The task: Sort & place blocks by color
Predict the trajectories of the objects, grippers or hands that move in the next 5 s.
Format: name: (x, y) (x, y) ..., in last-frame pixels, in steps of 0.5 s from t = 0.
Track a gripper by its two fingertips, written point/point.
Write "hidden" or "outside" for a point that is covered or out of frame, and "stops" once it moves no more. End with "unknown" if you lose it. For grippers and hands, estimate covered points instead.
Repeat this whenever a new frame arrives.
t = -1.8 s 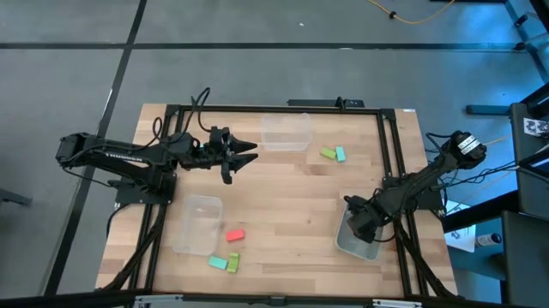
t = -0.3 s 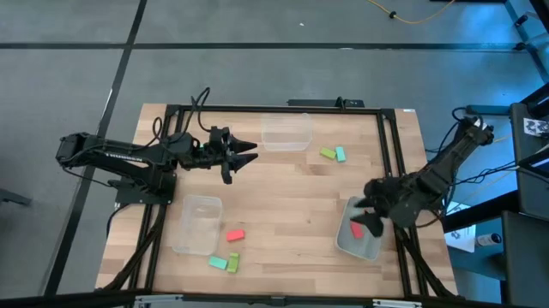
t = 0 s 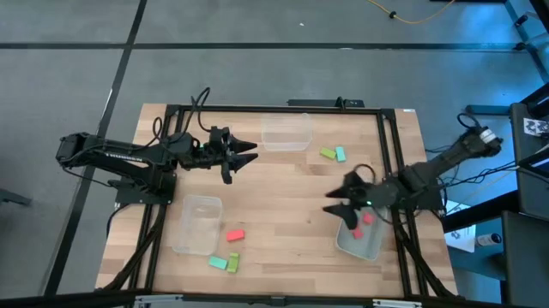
robot's left gripper: (257, 145)/(258, 154) (258, 149)/(258, 158) (258, 149)/(258, 158) (258, 149)/(258, 158) (258, 162)/(258, 171) (242, 222)/(242, 233) (242, 227)/(243, 237) (241, 228)/(242, 240) (241, 228)/(242, 240) (238, 230)/(240, 242) (241, 226)/(242, 232)
robot's right gripper: (323, 209)/(326, 196) (296, 181)/(296, 166) (295, 179)/(295, 164) (295, 179)/(295, 164) (295, 180)/(296, 166) (296, 184)/(296, 169) stops

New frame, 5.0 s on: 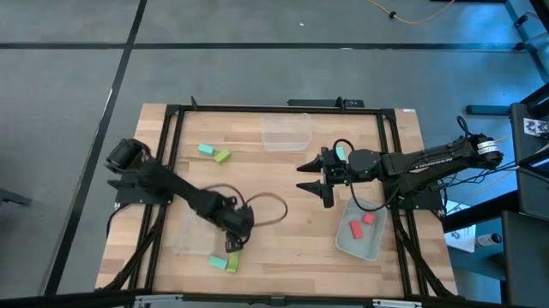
red block: hidden hidden (265, 161) (269, 162) (277, 165) (284, 170) (287, 172) (297, 171) (326, 163) (332, 161) (340, 182)
robot's left gripper: (241, 226)/(242, 232) (266, 160)/(268, 167) (270, 156)/(270, 163) (269, 156)/(269, 162) (288, 164)/(288, 171) (289, 168)/(288, 174) (289, 167)/(288, 175) (276, 159)/(275, 169) (260, 153)/(259, 163) stops
robot's right gripper: (296, 185)/(297, 170) (296, 184)/(296, 169) (296, 184)/(296, 167) (296, 183)/(296, 168) (279, 183)/(280, 168) (280, 185)/(279, 170) (280, 181)/(280, 174) (297, 180)/(297, 173) (327, 171)/(327, 164) stops

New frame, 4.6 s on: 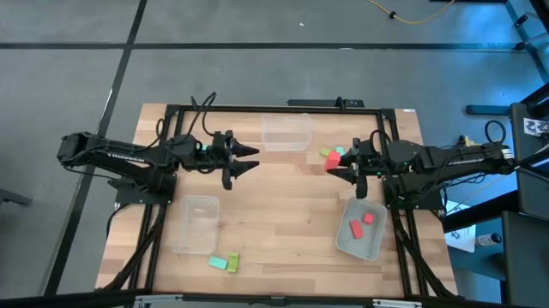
red block: (332, 161) (341, 187) (351, 213) (359, 234) hidden hidden hidden hidden (354, 237) stops
robot's right gripper: (328, 170)/(328, 163) (328, 172)/(328, 166) (362, 240)/(361, 234) (365, 249)/(368, 243) (362, 250)/(366, 244) (359, 248)/(363, 242) (356, 250)/(365, 237) (363, 250)/(367, 236) (332, 195)/(337, 185) (311, 166)/(312, 154) (309, 170)/(307, 155)

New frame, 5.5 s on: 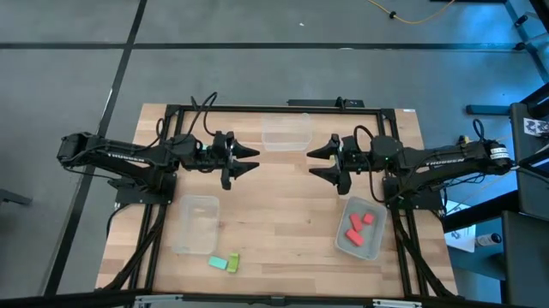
lime green block: hidden (222, 157) (222, 157) (222, 157) hidden hidden (263, 146) (265, 163) (262, 162) (262, 164) hidden
robot's left gripper: (260, 153)/(260, 163) (238, 136)/(245, 142) (221, 151)/(228, 156) (220, 154)/(227, 160) (221, 156)/(227, 162) (233, 157)/(237, 161) (264, 145)/(266, 151) (267, 162)/(268, 169) (264, 160)/(265, 166) (265, 160)/(265, 167) (247, 179)/(246, 185)

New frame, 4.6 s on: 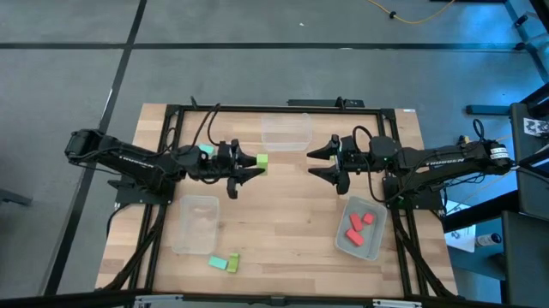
lime green block: (262, 164) hidden hidden hidden hidden hidden hidden (200, 234) stops
robot's left gripper: (265, 162)/(265, 169) (230, 187)/(230, 194) (191, 219)/(189, 226) (198, 227)/(194, 233) (200, 232)/(196, 237) (202, 230)/(196, 238) (203, 231)/(197, 239) (199, 218)/(193, 227) (237, 160)/(238, 171) (256, 152)/(256, 161) (255, 155)/(256, 163)

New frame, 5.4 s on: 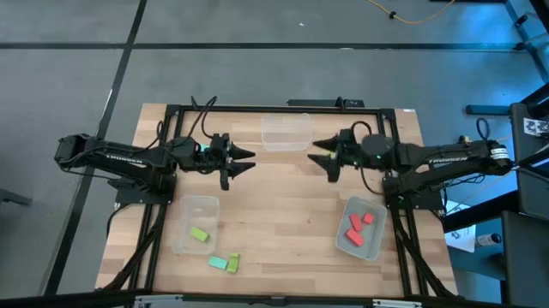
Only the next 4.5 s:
lime green block: (328, 153) hidden hidden hidden hidden hidden (314, 144) (296, 159) (292, 163) (290, 162)
robot's left gripper: (255, 155)/(256, 164) (255, 155)/(256, 164) (255, 155)/(256, 163) (255, 152)/(256, 161) (255, 152)/(256, 160) (255, 152)/(256, 160) (255, 152)/(256, 160) (255, 153)/(256, 162) (255, 154)/(256, 163) (268, 157)/(269, 167)
robot's right gripper: (308, 156)/(313, 144) (329, 156)/(338, 146) (325, 157)/(333, 147) (326, 158)/(333, 147) (326, 159)/(331, 150) (328, 158)/(330, 154) (320, 150)/(323, 145) (293, 165)/(294, 160) (291, 167)/(293, 162) (289, 164)/(290, 158)

